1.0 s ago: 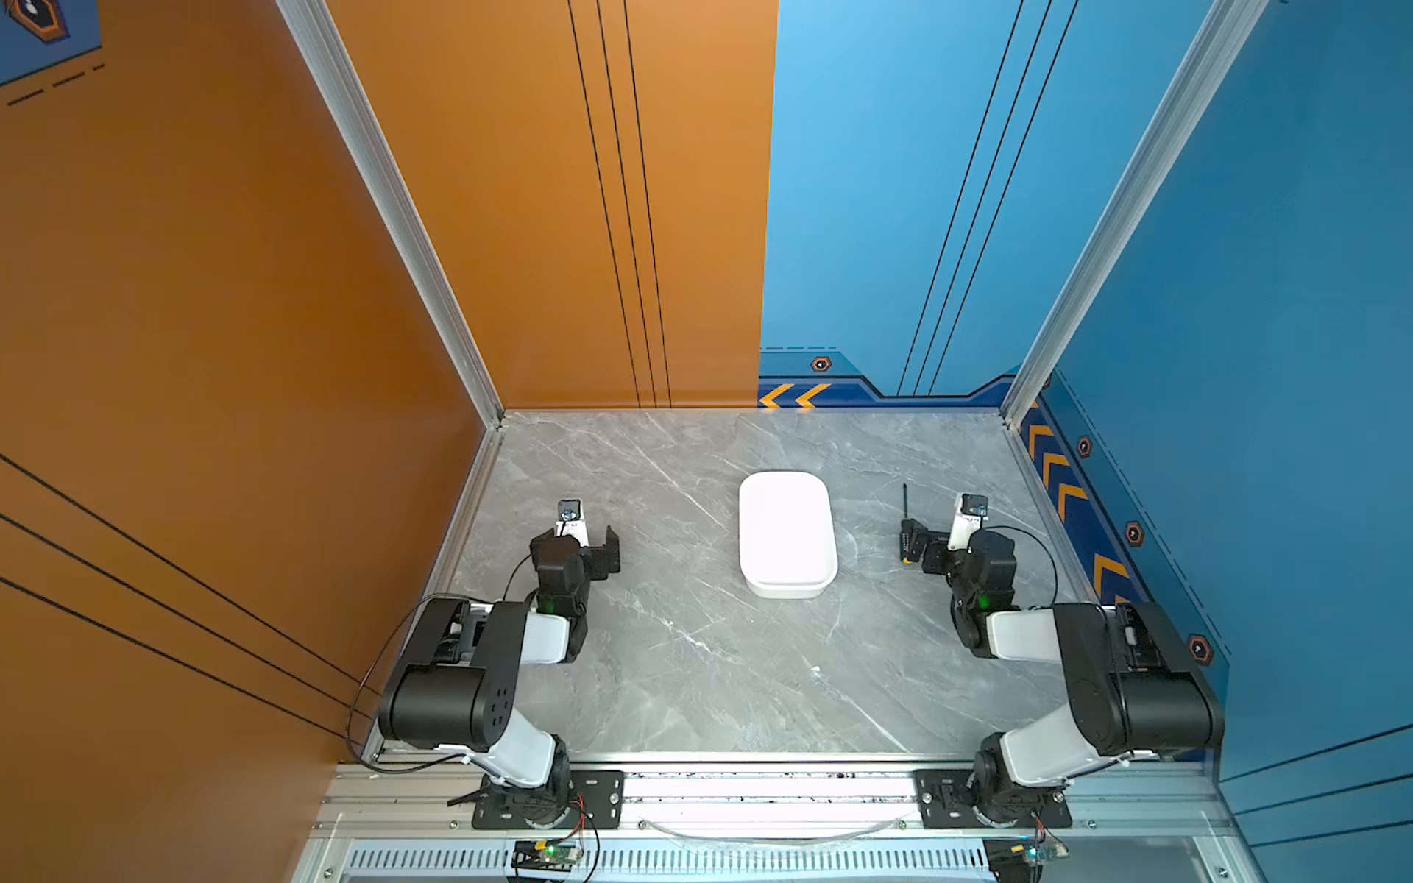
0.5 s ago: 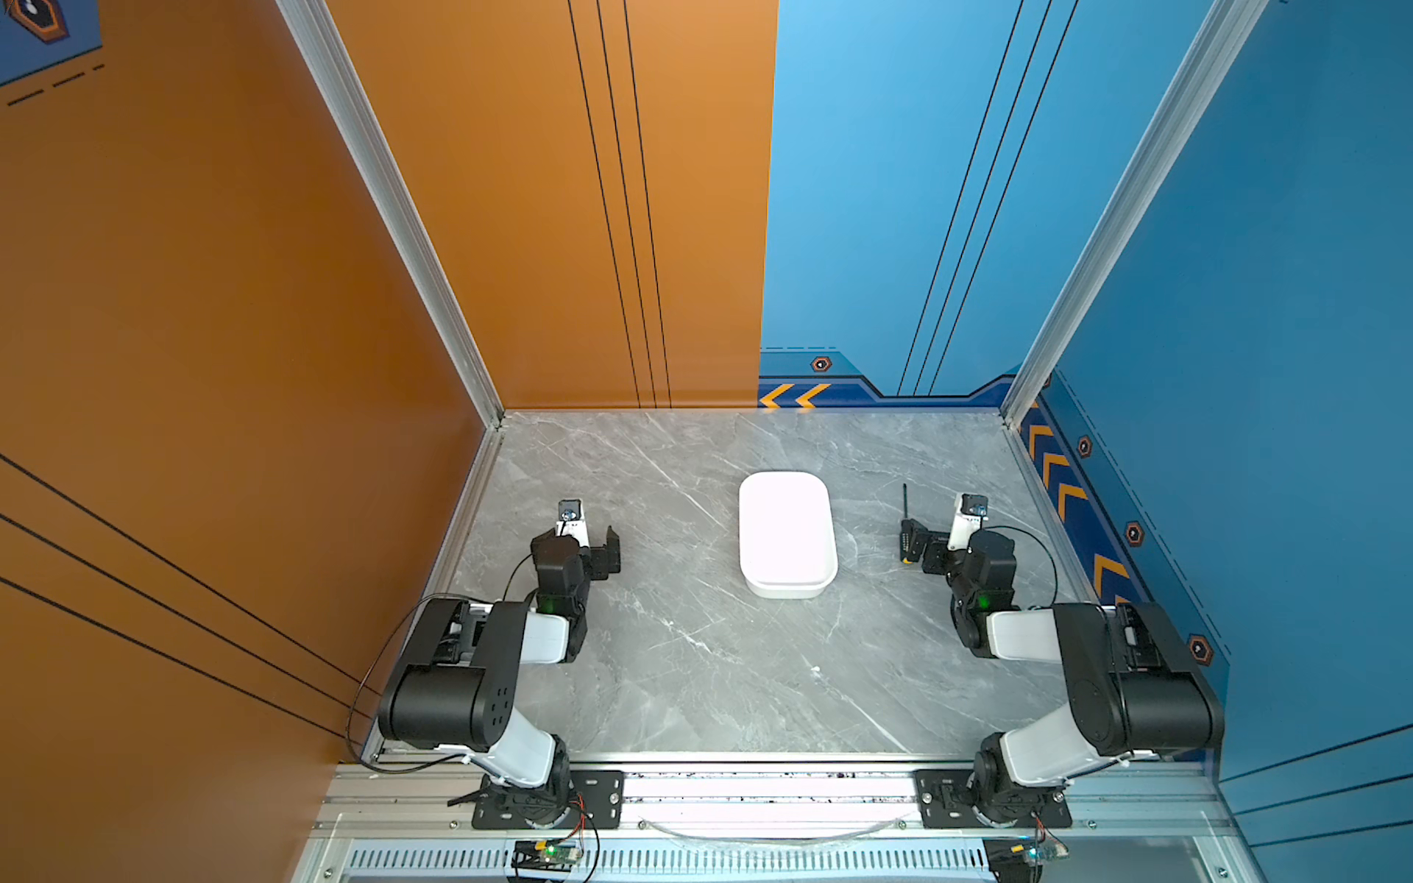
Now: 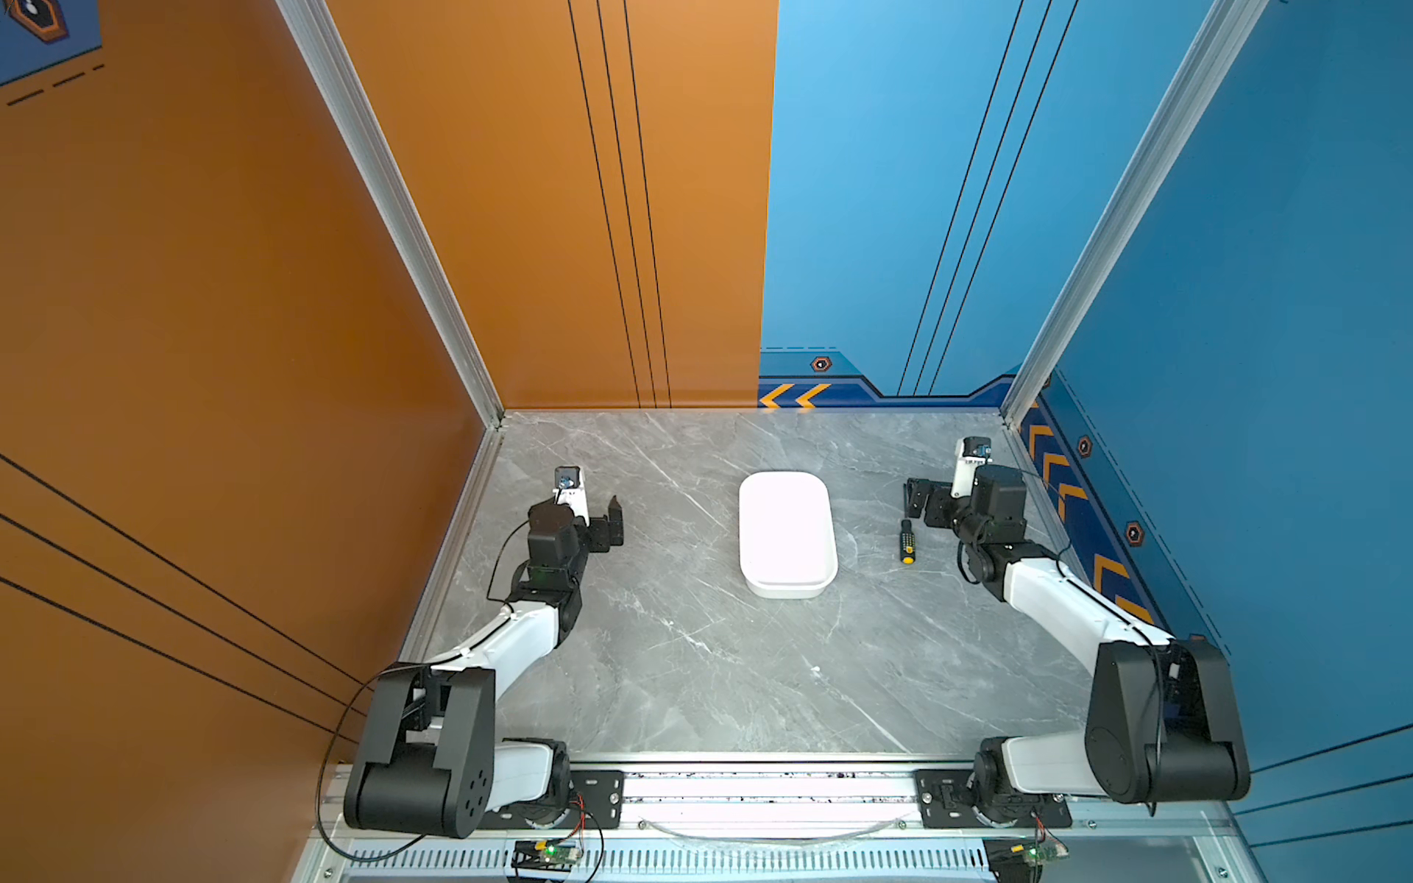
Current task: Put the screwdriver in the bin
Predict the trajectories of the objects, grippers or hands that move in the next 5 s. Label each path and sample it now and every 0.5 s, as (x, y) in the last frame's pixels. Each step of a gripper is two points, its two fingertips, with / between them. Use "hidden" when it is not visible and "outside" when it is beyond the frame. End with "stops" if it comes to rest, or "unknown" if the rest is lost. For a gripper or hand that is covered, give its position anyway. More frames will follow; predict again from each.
black and yellow screwdriver: (905, 528) (905, 528) (905, 528) (905, 528) (898, 521) (869, 498) (805, 506) (798, 525) (794, 536) stops
left gripper: (614, 494)/(618, 512) (651, 499)/(651, 528) (658, 501)/(658, 530) (658, 501)/(658, 532) (658, 504)/(656, 535) (658, 506)/(656, 536) (658, 506)/(656, 536) (663, 507)/(659, 537) (684, 513)/(672, 542) stops
right gripper: (905, 499)/(907, 479) (888, 523)/(894, 499) (879, 545)/(901, 532) (886, 541)/(913, 541) (889, 538)/(907, 538) (863, 520)/(880, 520) (797, 529)/(816, 529) (790, 545)/(809, 545) (785, 555)/(805, 555) stops

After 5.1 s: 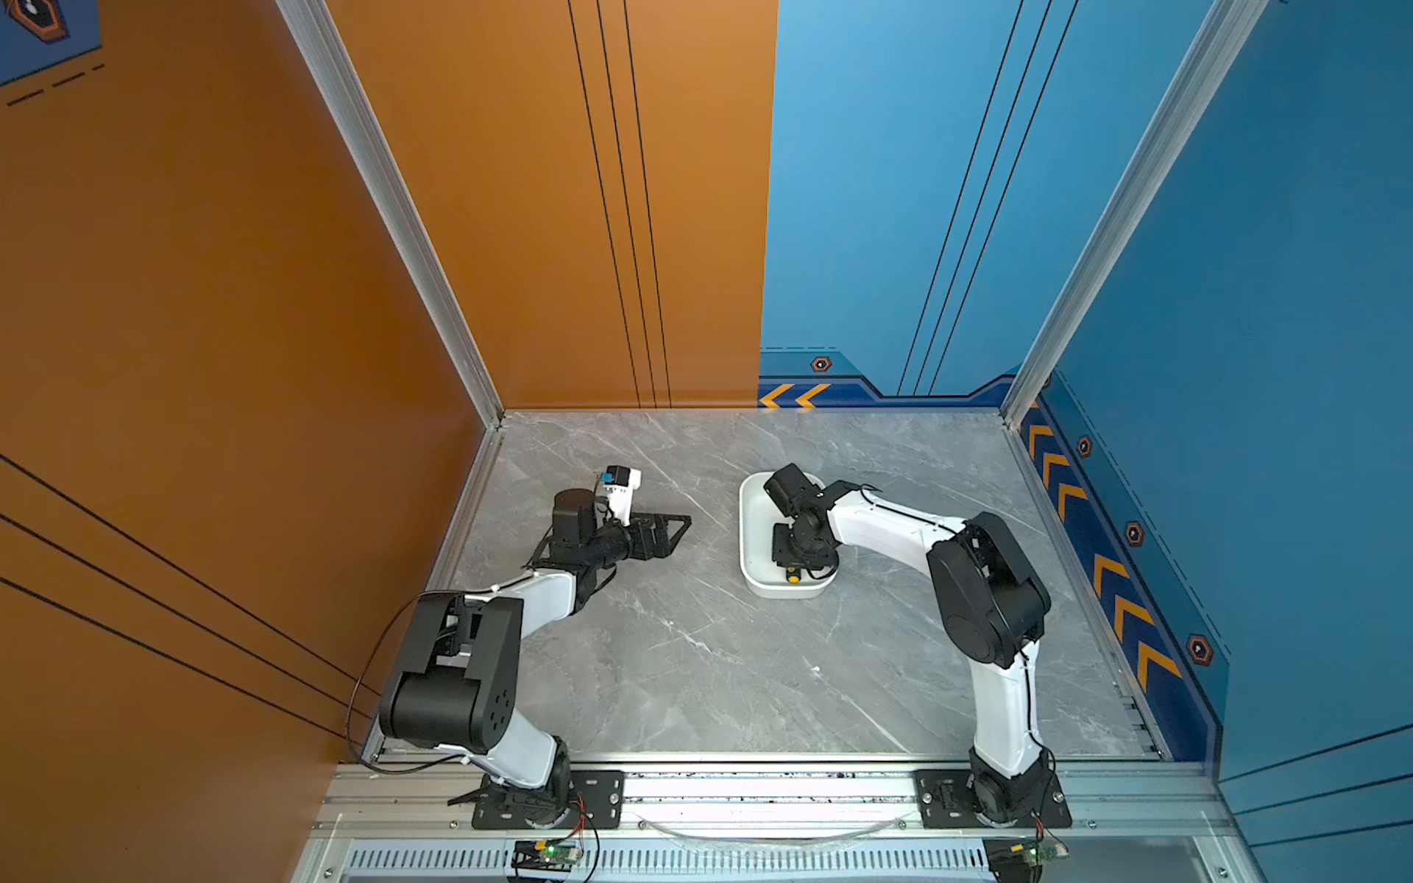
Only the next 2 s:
left gripper: (691, 517)/(673, 547) (691, 517)/(673, 547) (680, 514)/(667, 545) (612, 528)/(612, 547) (609, 528)/(612, 545)
right gripper: (779, 561)/(804, 561) (773, 550)/(804, 550) (918, 512)/(921, 488) (927, 552)/(929, 532) (916, 541)/(918, 523)

